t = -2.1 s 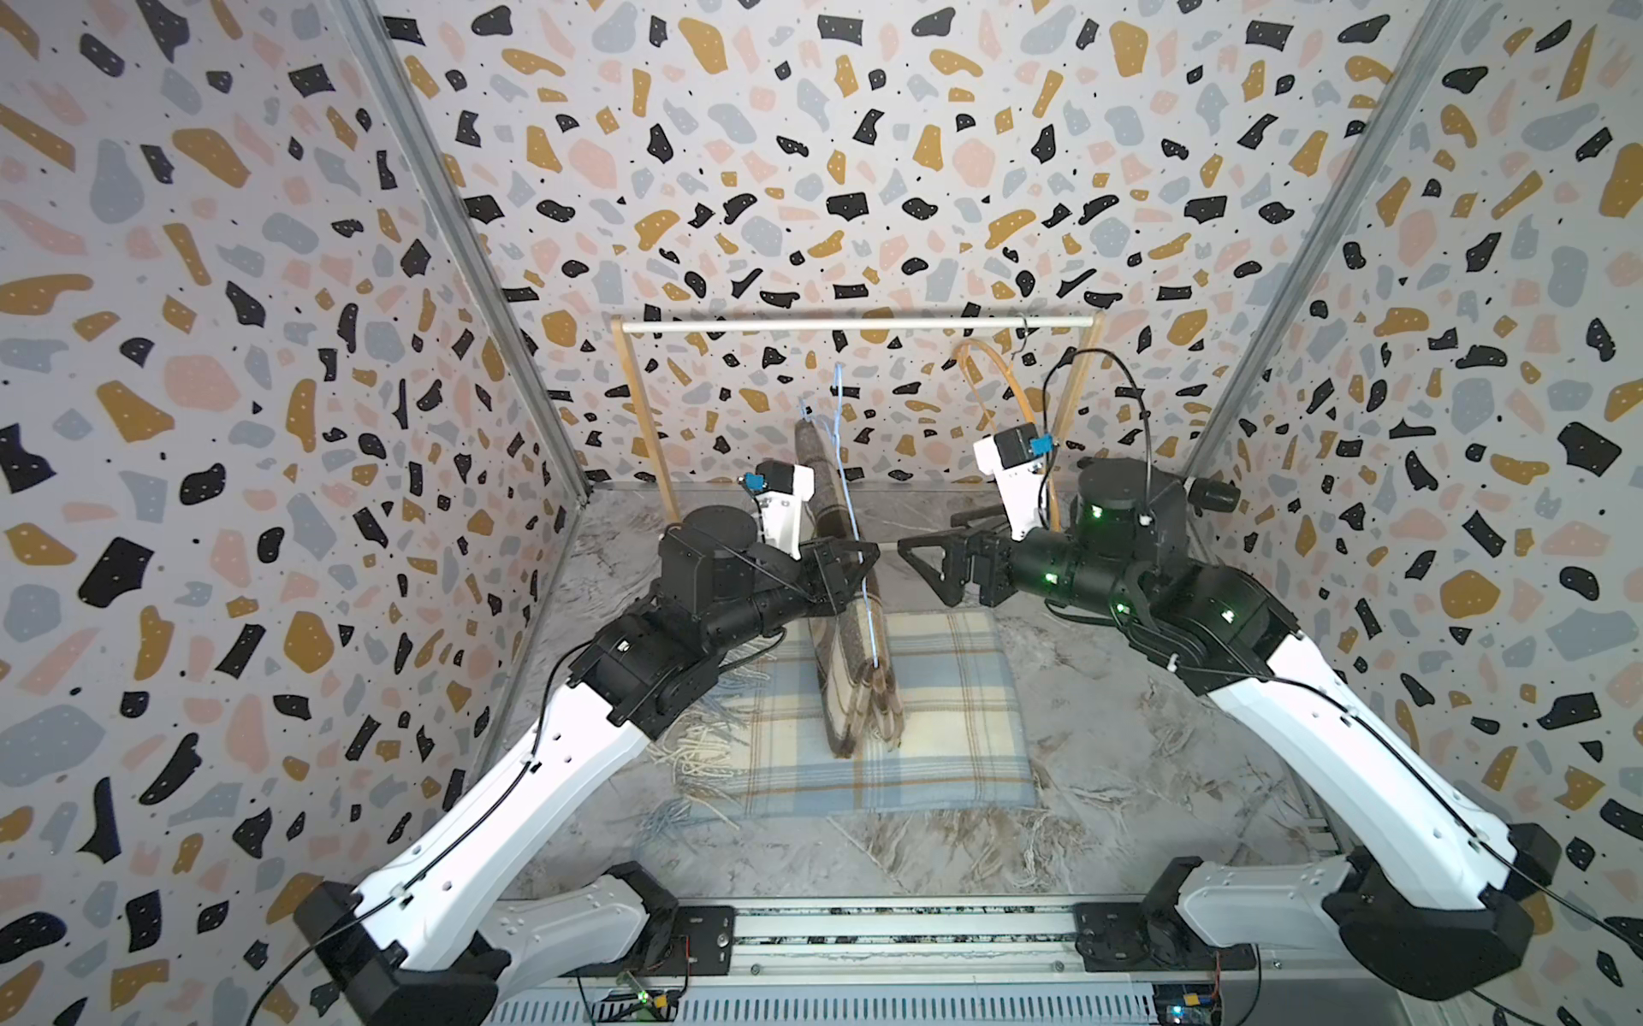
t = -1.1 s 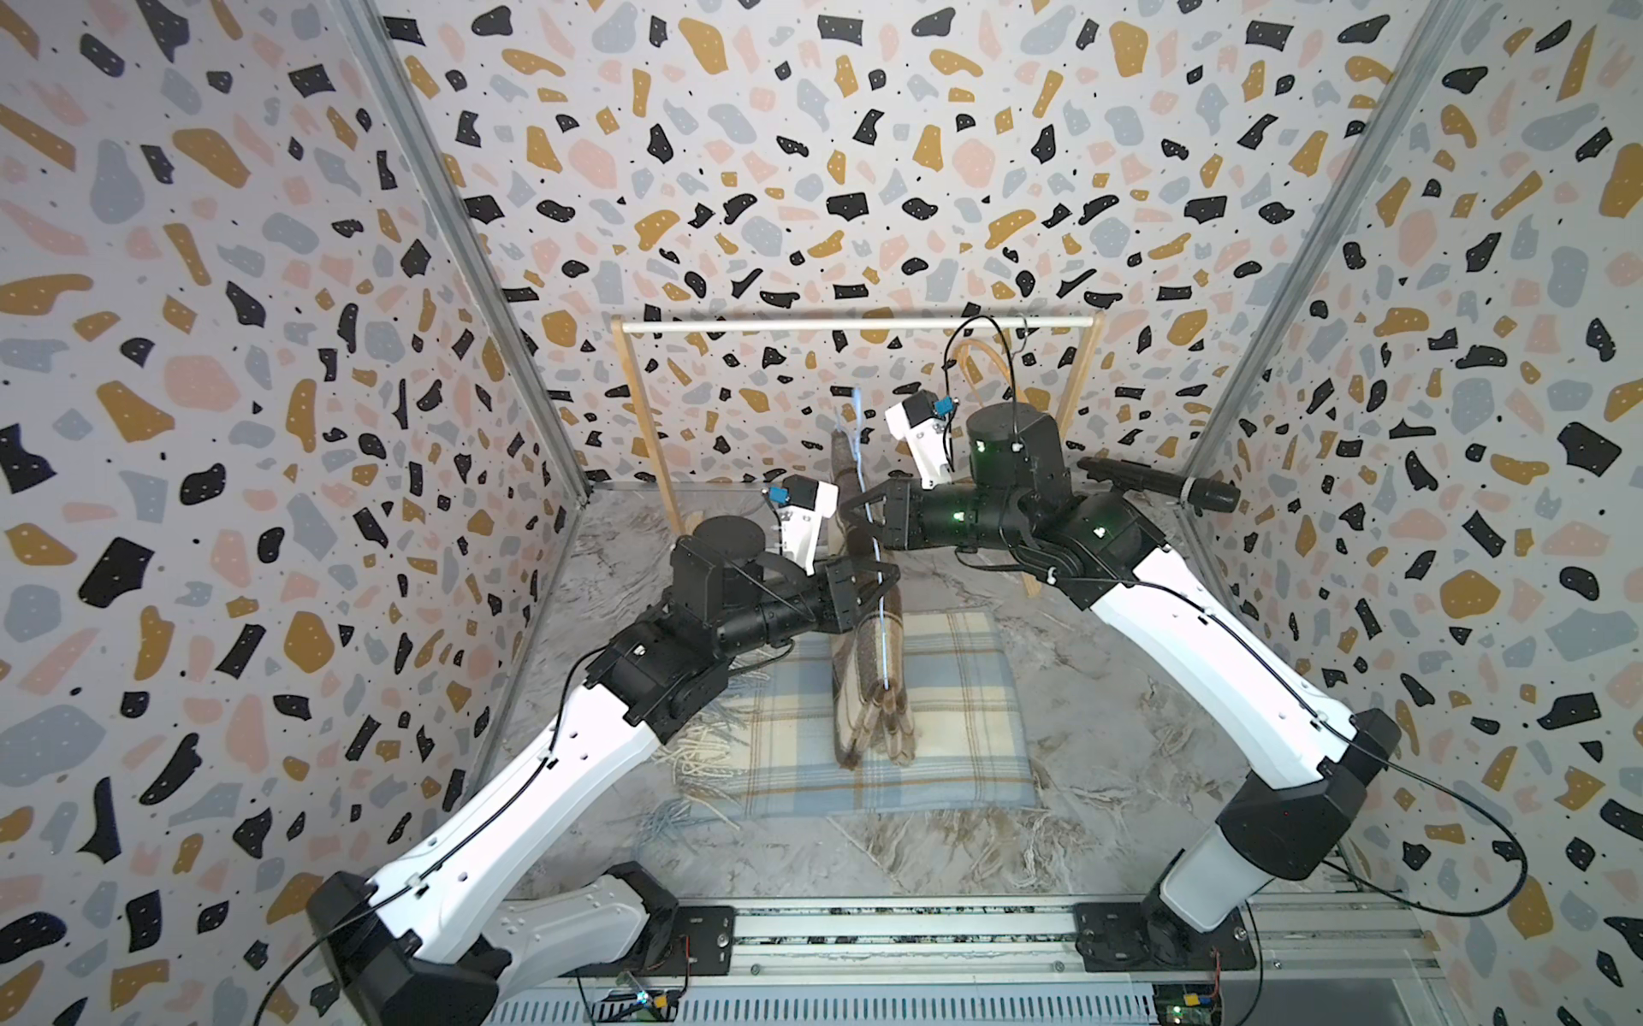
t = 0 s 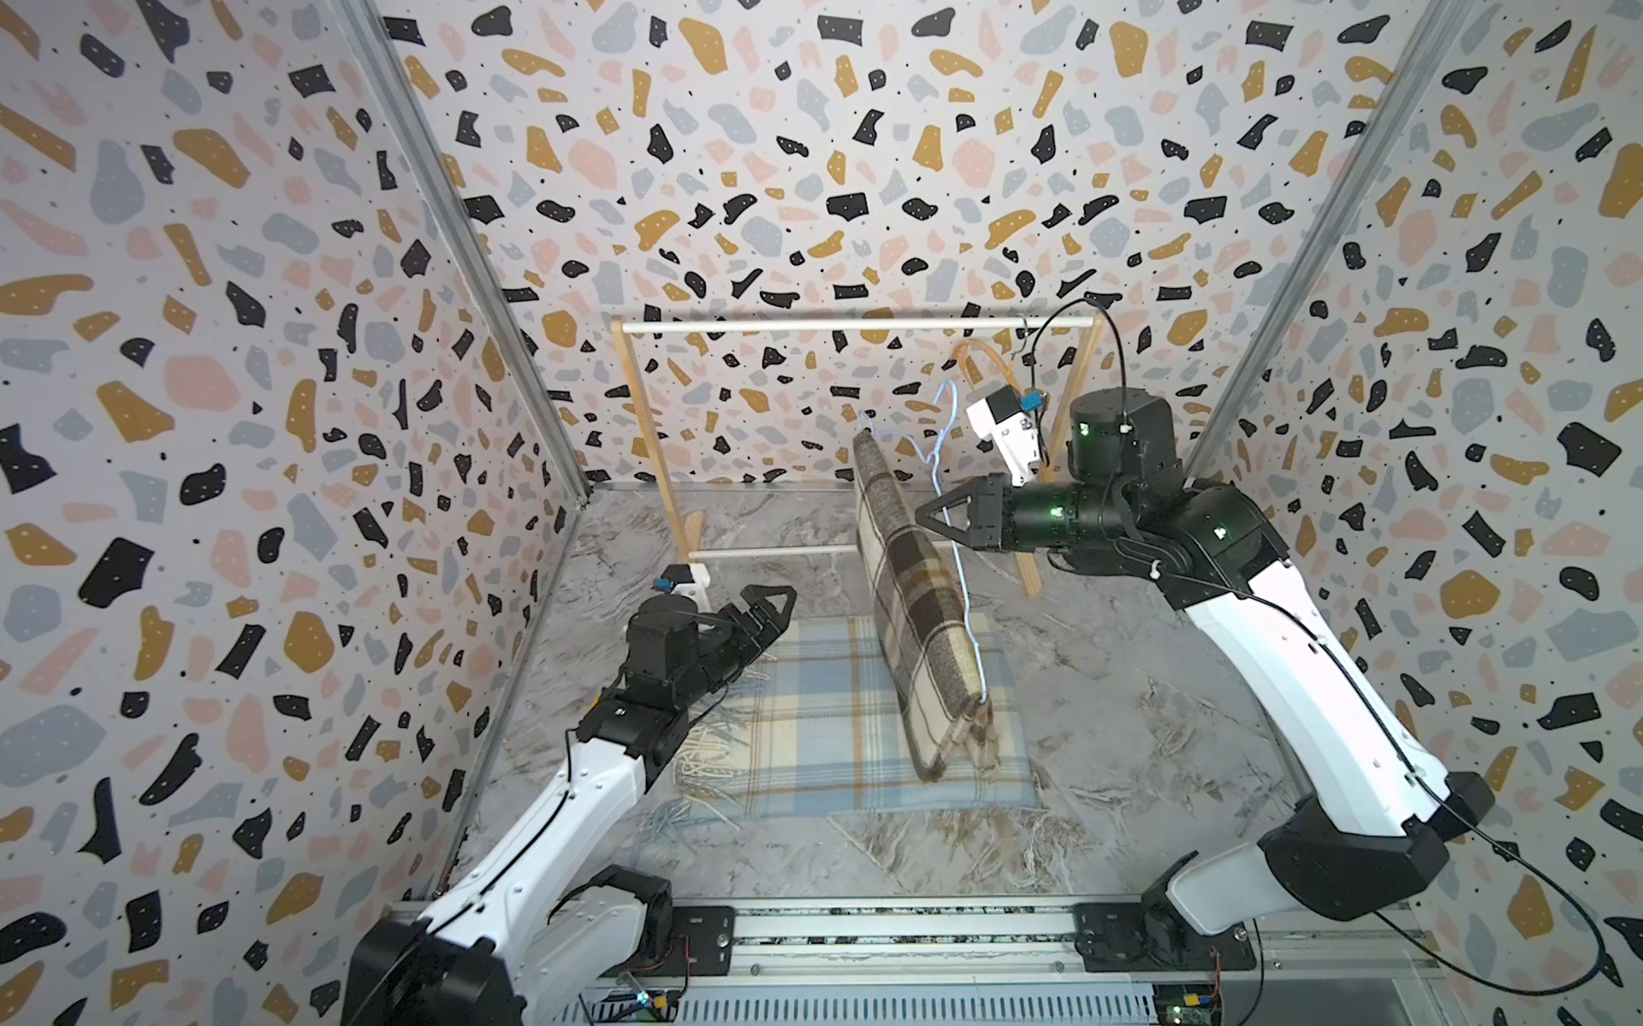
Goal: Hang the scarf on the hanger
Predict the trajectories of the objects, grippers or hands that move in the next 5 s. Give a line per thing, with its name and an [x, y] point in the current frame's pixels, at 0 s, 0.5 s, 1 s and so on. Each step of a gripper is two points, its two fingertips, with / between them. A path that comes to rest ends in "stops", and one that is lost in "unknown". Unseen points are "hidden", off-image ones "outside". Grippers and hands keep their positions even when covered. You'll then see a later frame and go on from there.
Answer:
brown plaid scarf: [922, 616] [901, 636] [952, 687] [971, 692] [978, 698] [978, 697] [978, 695] [952, 652] [934, 652] [941, 651] [959, 626]
light blue wire hanger: [942, 546] [932, 557] [976, 613] [1010, 621] [1024, 628] [1024, 628] [1024, 628] [1022, 585] [1014, 577] [1018, 570] [1007, 550]
robot's left gripper: [762, 627]/[794, 592] [786, 608]/[809, 572] [782, 623]/[811, 591] [835, 635]/[866, 611] [882, 662]/[906, 648] [890, 662]/[904, 653] [905, 656]/[907, 656] [862, 609]/[862, 609] [822, 623]/[822, 623] [818, 629]/[818, 628] [775, 632]/[798, 620]
robot's right gripper: [915, 516]/[917, 516] [917, 529]/[919, 529] [954, 582]/[957, 582] [1007, 595]/[1010, 594] [1015, 604]/[1018, 603] [1015, 604]/[1017, 604] [1012, 605]/[1015, 605] [1015, 564]/[1018, 564] [1011, 556]/[1014, 556] [1013, 547]/[1016, 547] [997, 528]/[1000, 528]

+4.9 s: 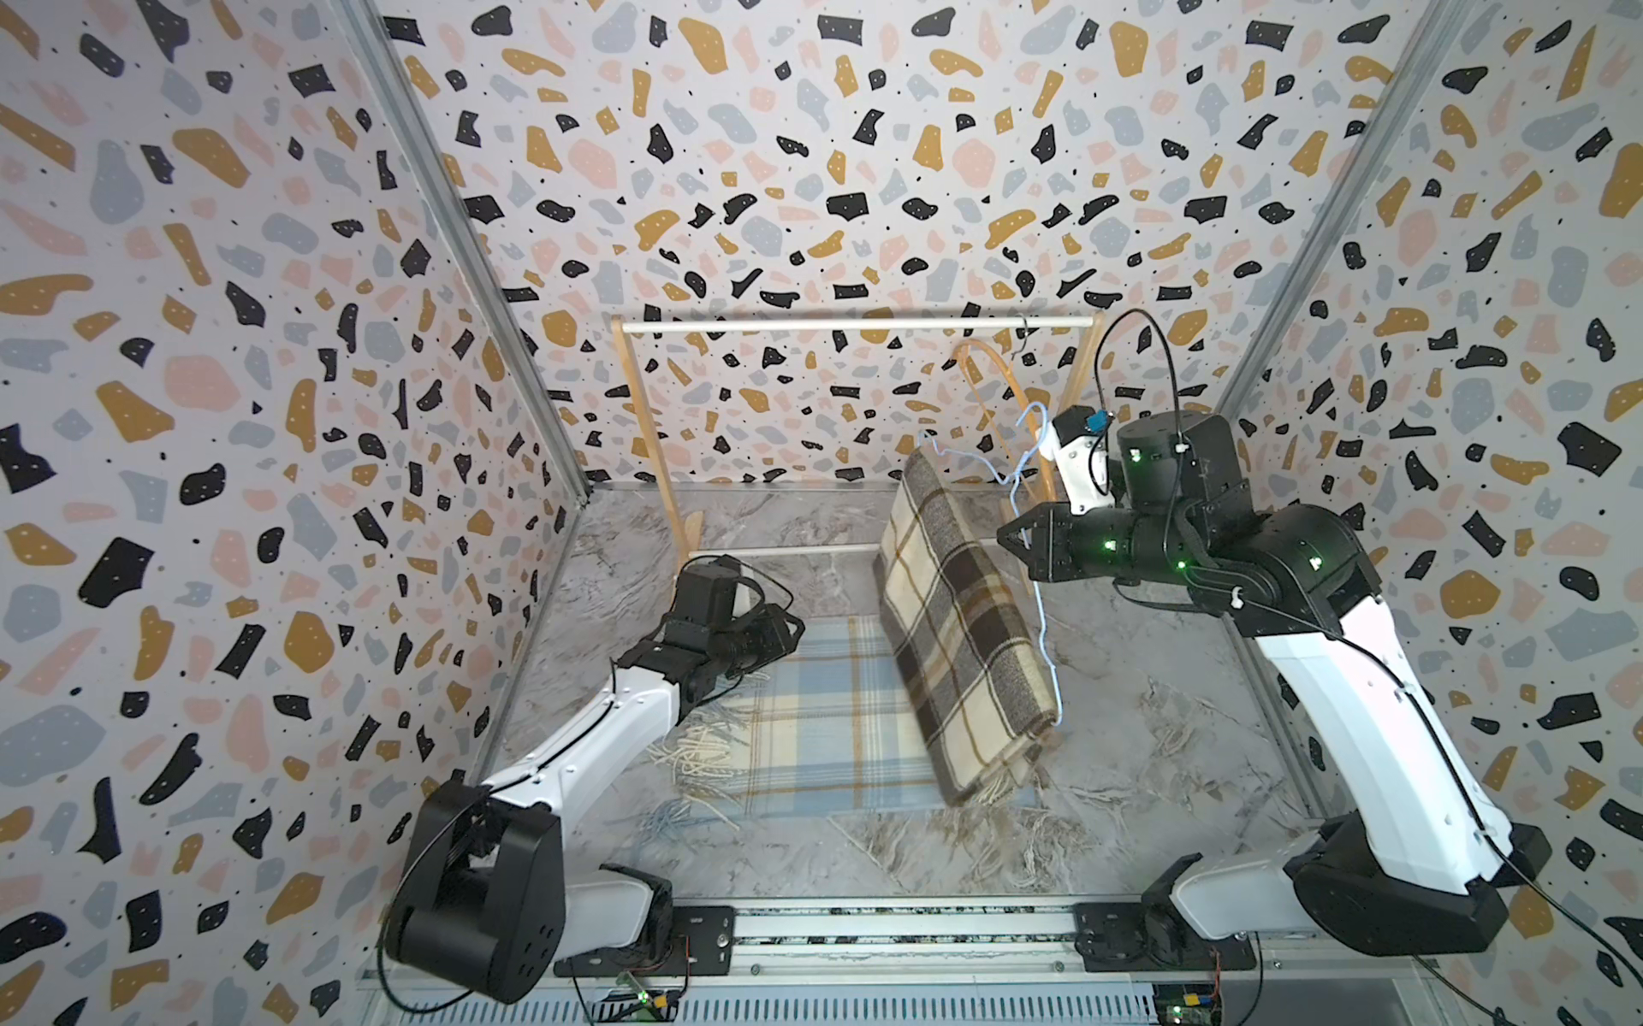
brown plaid scarf: [965, 634] [920, 573] [890, 528] [881, 496] [869, 472] [879, 481] [892, 495] [901, 505] stops
light blue wire hanger: [1014, 557] [957, 505] [914, 469] [899, 443] [899, 428] [905, 435] [913, 446] stops
robot's left gripper: [785, 634]/[804, 623] [710, 637]/[757, 619] [663, 671]/[723, 652] [659, 674]/[724, 658] [663, 675]/[728, 660] [666, 673]/[731, 659] [704, 652]/[758, 641] [756, 617]/[801, 605] [764, 671]/[806, 653] stops
robot's right gripper: [1000, 534]/[1002, 534] [954, 481]/[957, 481] [895, 437]/[898, 437] [886, 410]/[889, 410] [890, 394]/[893, 394] [895, 398]/[897, 399] [900, 402]/[941, 404] [1016, 429]/[1093, 412] [1028, 454]/[1081, 453] [1005, 458]/[1026, 459] [1009, 458]/[1015, 458]

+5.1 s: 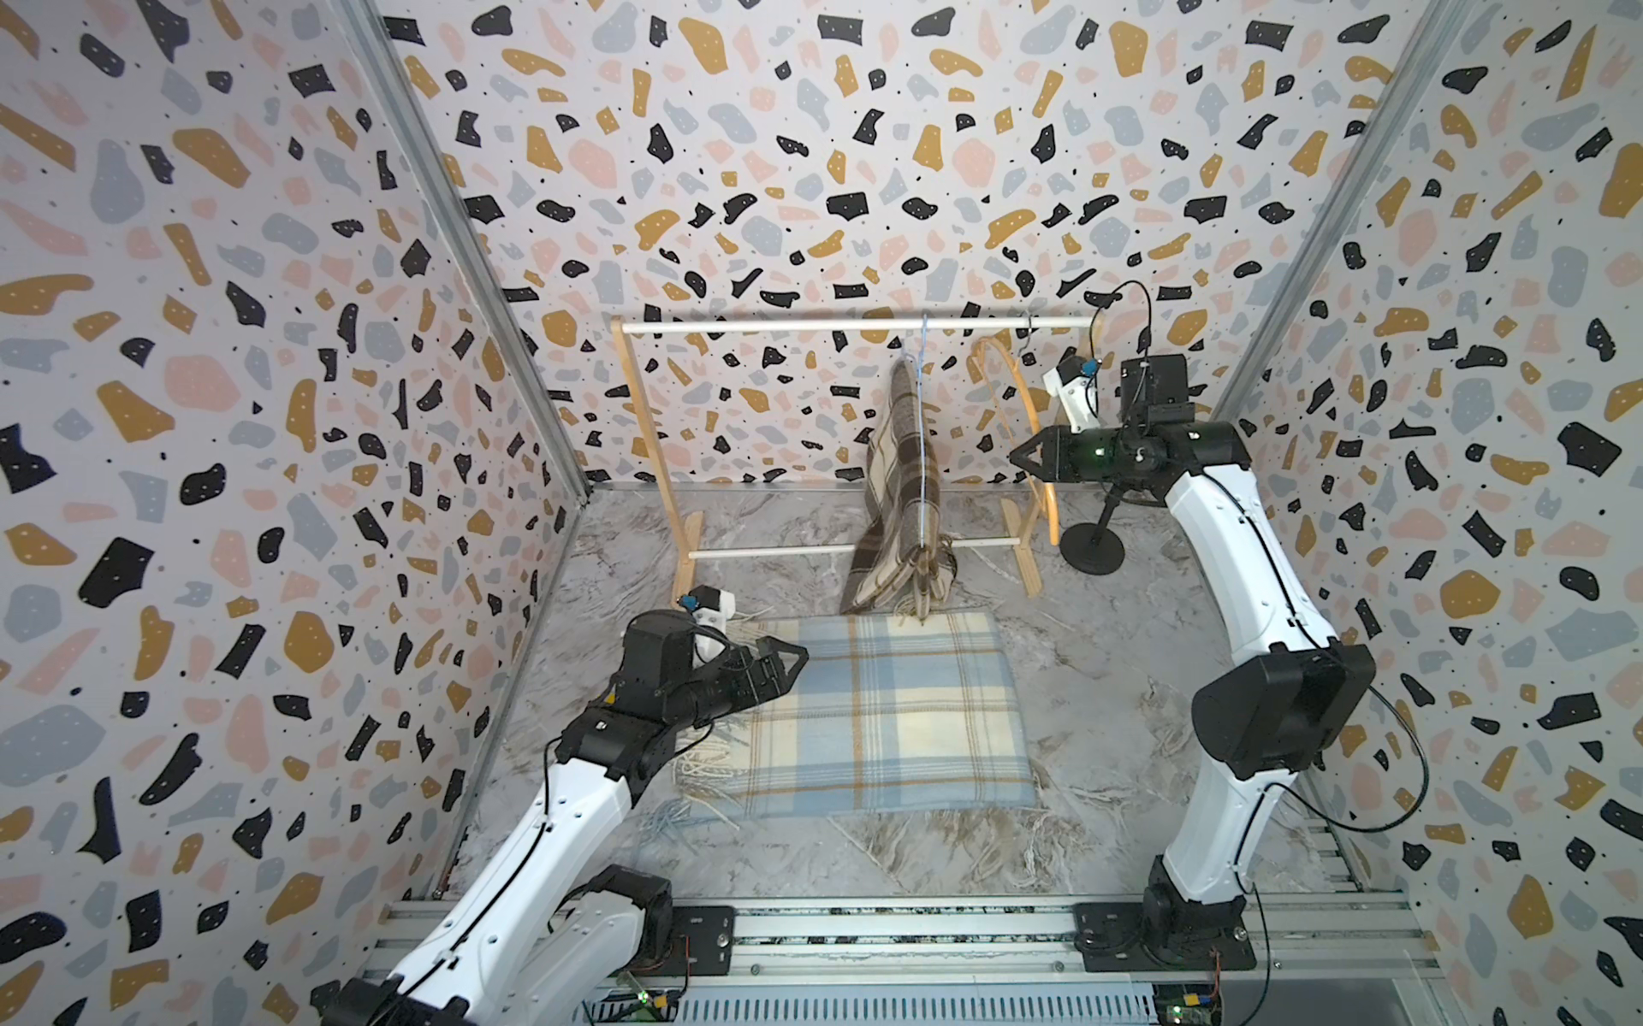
orange wooden hanger: [1030, 421] [1052, 427] [1069, 564] [1040, 697] [1010, 701] [997, 698] [987, 699] [926, 724] [873, 727] [852, 723] [850, 723]
robot's left gripper: [766, 671]/[807, 654] [764, 674]/[805, 657] [760, 667]/[804, 655] [809, 651]/[851, 644] [918, 613]/[961, 614] [943, 626]/[971, 627] [958, 624]/[959, 624] [899, 666]/[899, 666] [822, 676]/[823, 676] [800, 669]/[800, 669] [794, 668]/[794, 668]
robot's right gripper: [1010, 455]/[1015, 456] [1023, 442]/[1028, 442] [1051, 570]/[1056, 570] [1022, 732]/[1028, 731] [991, 736]/[998, 733] [979, 738]/[986, 735] [975, 738]/[982, 735] [951, 745]/[1000, 709] [992, 689]/[1044, 695] [996, 712]/[1039, 734] [980, 700]/[1005, 721]

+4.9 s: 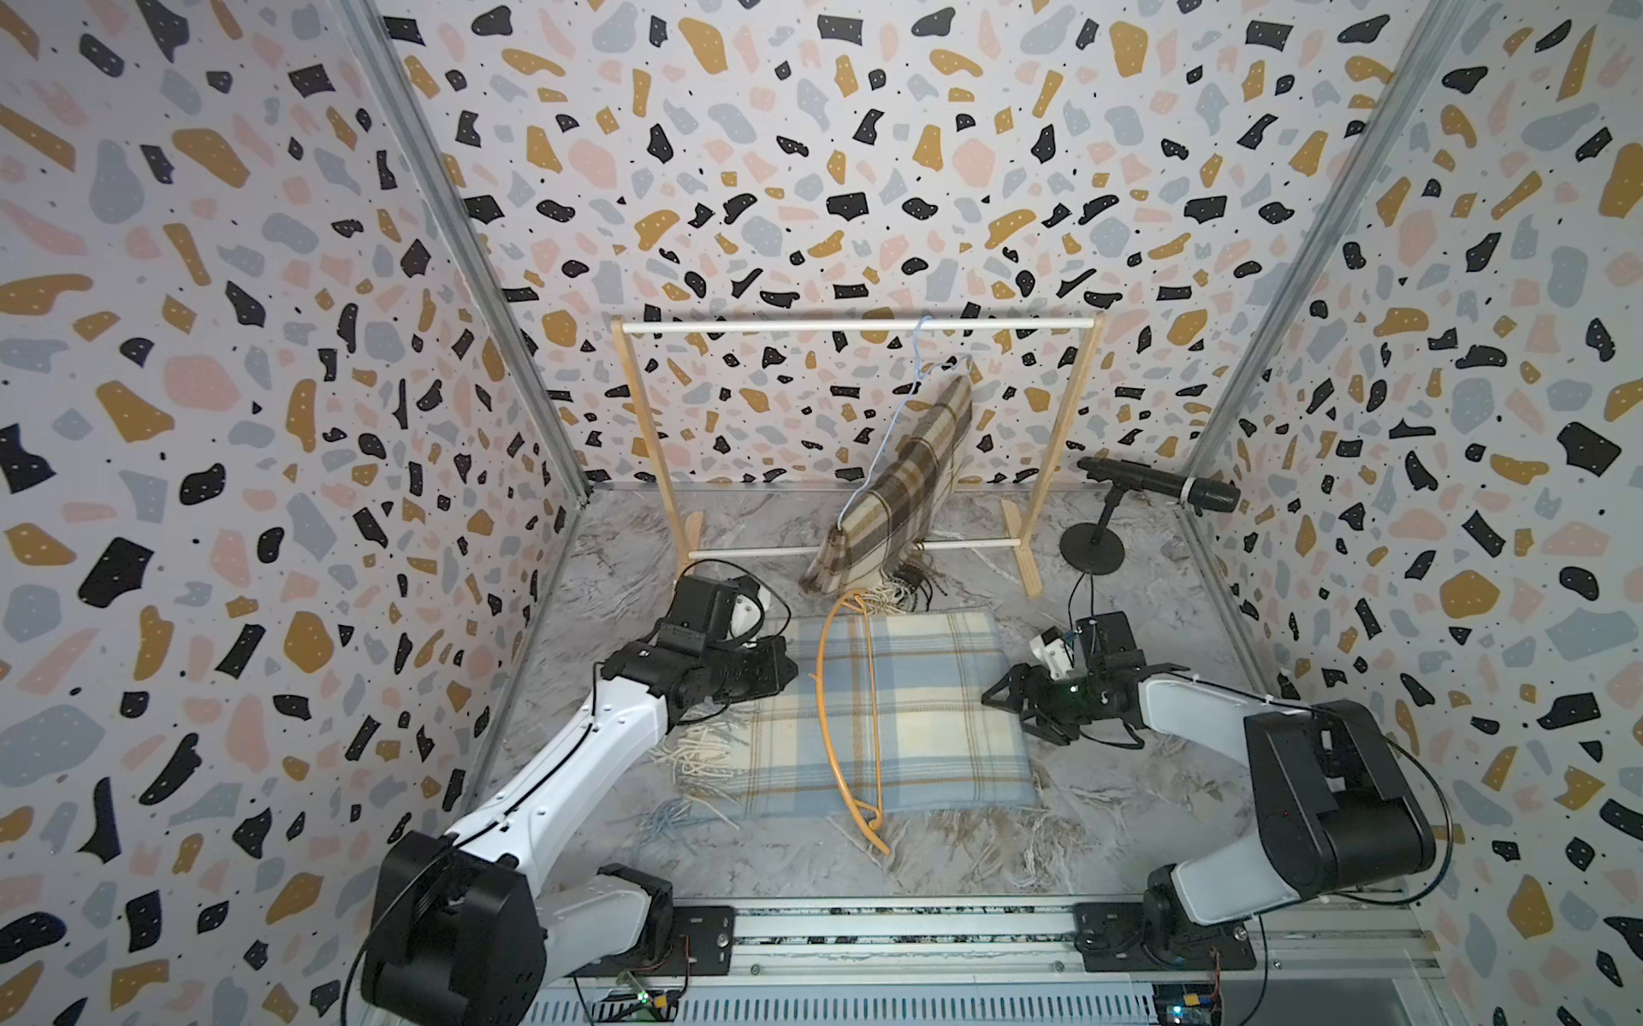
orange wooden hanger: [850, 723] [851, 724] [864, 734] [880, 737] stops
robot's left gripper: [795, 668]/[795, 668] [793, 671]/[793, 671] [811, 684]/[812, 684] [826, 678]/[826, 678] [833, 674]/[833, 674] [837, 671]/[837, 671] [834, 668]/[834, 668] [833, 669]/[833, 669] [833, 670]/[834, 670] [834, 672]/[835, 672] [771, 655]/[806, 650]
robot's right gripper: [983, 701]/[1013, 724] [990, 711]/[991, 712] [1020, 727]/[1022, 729] [1016, 703]/[1018, 704] [931, 688]/[932, 689] [850, 703]/[851, 704] [863, 691]/[880, 699] [863, 670]/[883, 683] [843, 666]/[862, 679] [841, 675]/[843, 677] [859, 673]/[861, 675]

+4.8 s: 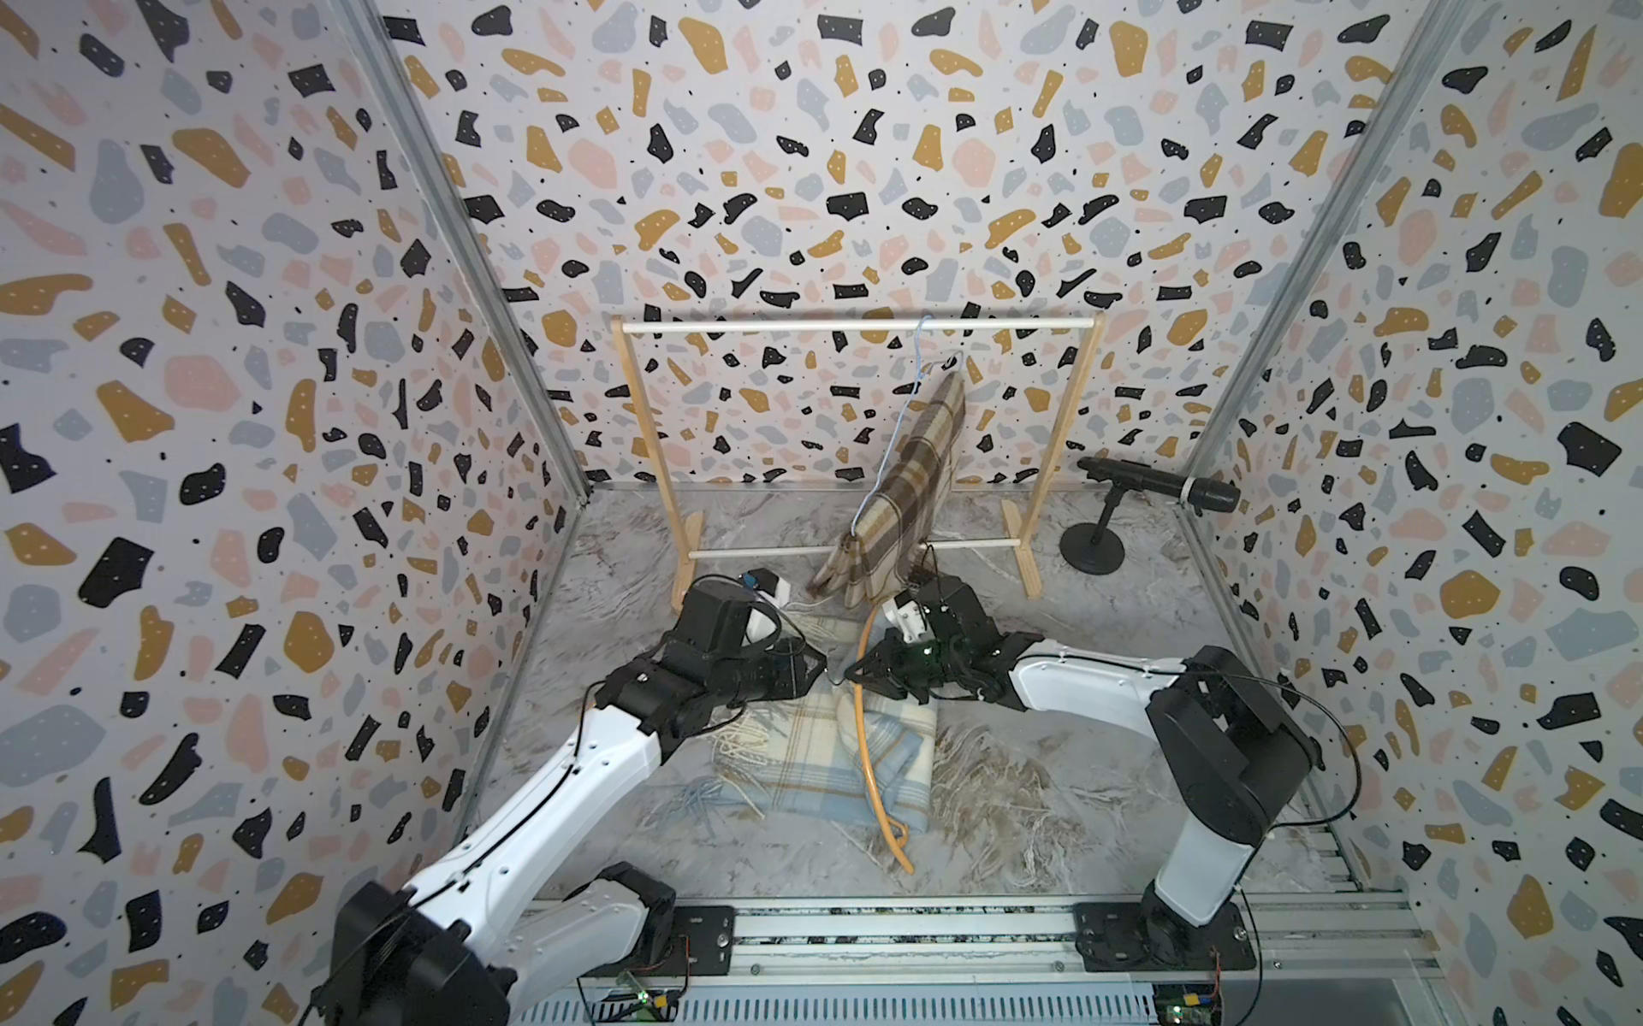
orange wooden hanger: [878, 734] [888, 735] [893, 736] [888, 728] [879, 720] [877, 724] [879, 724] [881, 725] [895, 724] [916, 691] [948, 674]
blue and cream plaid scarf: [834, 726] [841, 728] [845, 730] [839, 728] [827, 718] [817, 708] [808, 706] [808, 701] [834, 707] [883, 712] [917, 707]
robot's left gripper: [809, 663]/[828, 661] [783, 692]/[821, 680] [836, 707]/[867, 691] [857, 693]/[858, 692] [788, 658]/[789, 658] [763, 667]/[764, 667] [738, 663]/[739, 663] [734, 681]/[736, 681] [700, 687]/[717, 684] [726, 643]/[750, 638] [784, 681]/[813, 673]
robot's right gripper: [847, 675]/[850, 677] [864, 675]/[866, 677] [864, 674]/[866, 676] [866, 666]/[868, 668] [863, 647]/[865, 649] [870, 661]/[872, 663] [878, 661]/[879, 664] [882, 661]/[884, 664] [894, 659]/[895, 662] [905, 610]/[907, 613] [930, 578]/[931, 582]

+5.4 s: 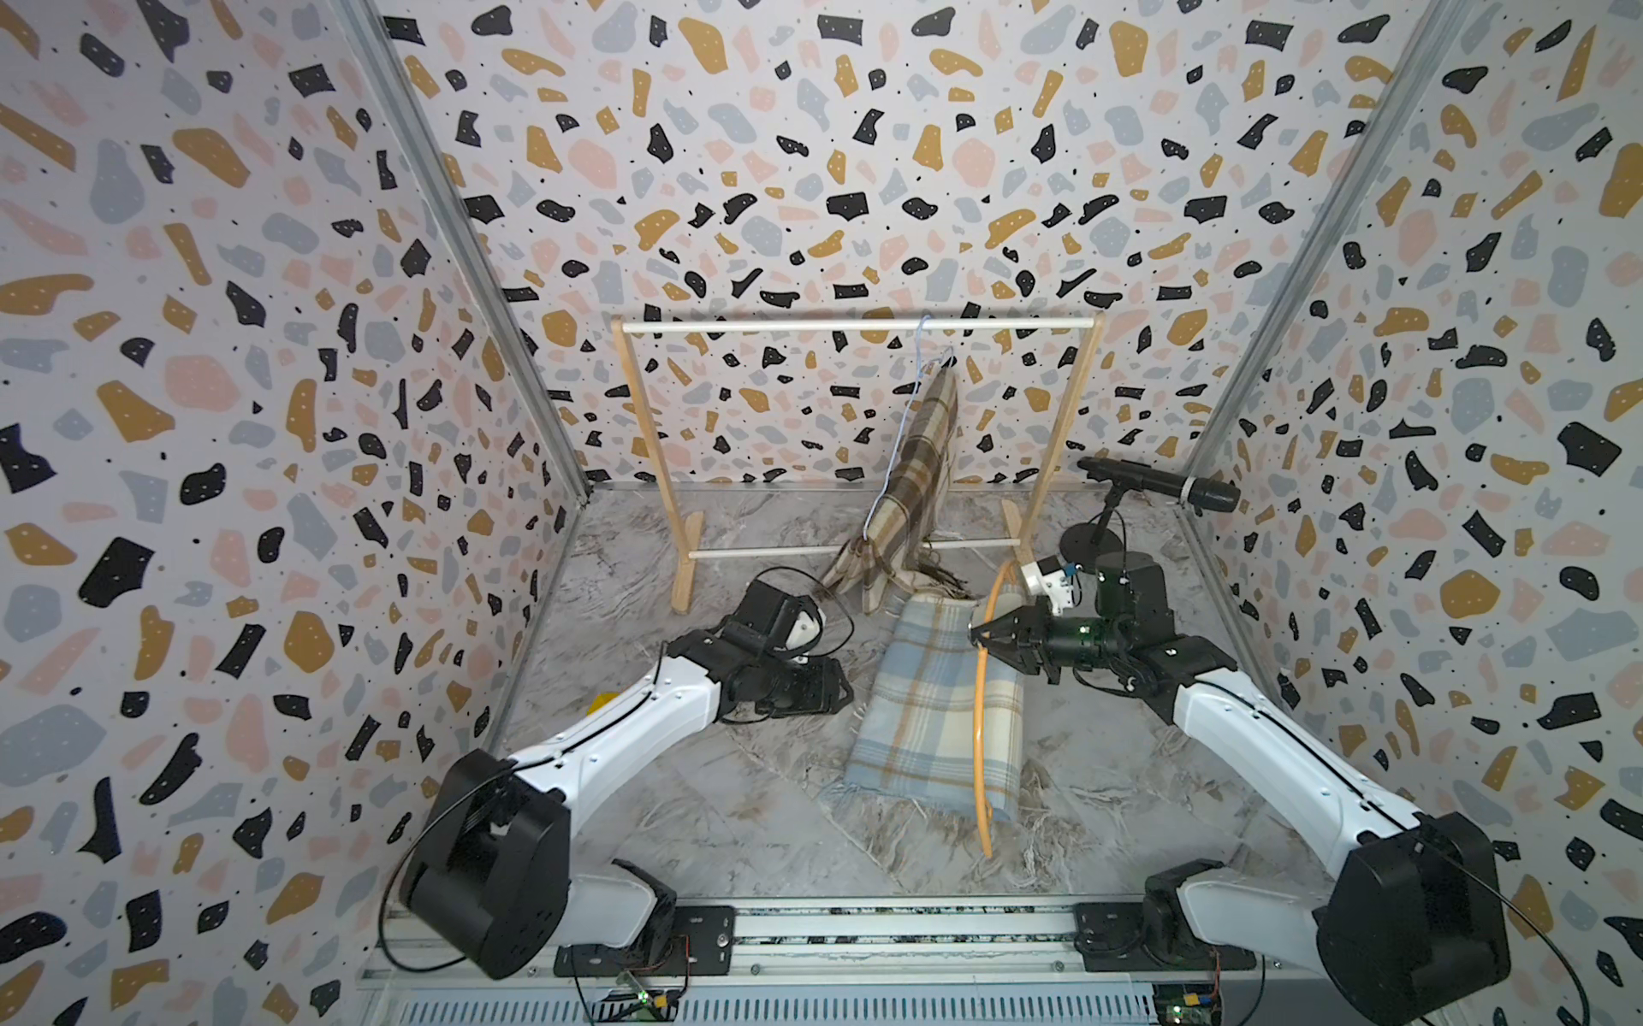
orange wooden hanger: [988, 703] [996, 721] [995, 721] [991, 720] [983, 709] [984, 676] [985, 643] [984, 614] [972, 603] [947, 604] [924, 610]
blue and cream plaid scarf: [932, 711] [945, 721] [945, 719] [935, 712] [914, 698] [943, 687] [973, 677] [985, 662] [976, 655] [955, 659] [932, 662]
robot's left gripper: [823, 697]/[854, 693] [869, 676]/[897, 673] [892, 682]/[909, 679] [888, 656]/[888, 656] [824, 647]/[824, 647] [823, 678]/[823, 678] [827, 683]/[838, 680] [812, 630]/[839, 631] [889, 613]/[921, 630] [953, 620]/[970, 630] [907, 637]/[912, 640]
robot's right gripper: [969, 636]/[971, 639] [977, 662]/[979, 665] [976, 663]/[978, 666] [973, 656]/[975, 659] [964, 659]/[965, 662] [972, 638]/[973, 641] [979, 579]/[979, 583] [997, 526]/[997, 530] [991, 514]/[991, 519] [966, 519]/[966, 523] [953, 525]/[955, 547]

